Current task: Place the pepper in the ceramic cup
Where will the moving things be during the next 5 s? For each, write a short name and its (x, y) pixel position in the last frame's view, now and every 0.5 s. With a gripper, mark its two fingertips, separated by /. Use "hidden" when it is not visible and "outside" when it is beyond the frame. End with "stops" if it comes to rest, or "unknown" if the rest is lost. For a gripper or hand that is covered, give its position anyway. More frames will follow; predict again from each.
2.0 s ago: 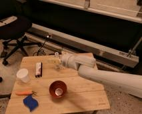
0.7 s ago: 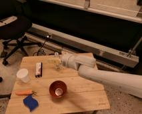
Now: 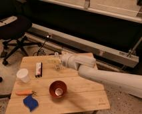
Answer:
robot's right gripper: (47, 58)/(60, 51) (47, 58)/(60, 51) (45, 60)/(57, 50) (32, 68)/(42, 51) (30, 77)/(37, 60) (28, 84)/(33, 66) (28, 88)/(32, 71) (27, 91)/(30, 74) (28, 93)/(30, 76) (28, 94)/(30, 78) (27, 92)/(30, 78)

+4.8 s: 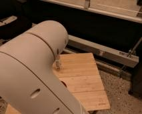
robot's right gripper: (27, 94)/(30, 78) (27, 90)/(29, 80) (26, 92)/(27, 86) (23, 95)/(25, 83) (23, 98)/(25, 81) (24, 97)/(26, 81) (24, 95)/(26, 84) (25, 95)/(27, 84) (26, 96)/(28, 85) (27, 96)/(28, 85) (27, 96)/(28, 85)

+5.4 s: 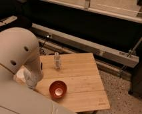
orange pepper: hidden (25, 93) (25, 93) (25, 93) (25, 92) (26, 88) (29, 80) (31, 78) hidden hidden hidden
robot's right gripper: (27, 96)/(28, 85) (26, 95)/(28, 85) (26, 95)/(28, 85) (27, 94)/(28, 85) (27, 90)/(28, 89) (28, 85)/(29, 84) (31, 77)/(32, 76) (35, 75)/(34, 74) (29, 72)/(28, 71) (29, 69)/(28, 68) (29, 68)/(29, 67)

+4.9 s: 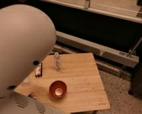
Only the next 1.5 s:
orange pepper: hidden hidden (27, 69) (24, 67)
robot's right gripper: (29, 68)/(29, 67) (29, 68)/(29, 67) (30, 64)/(29, 63) (26, 62)/(26, 61)

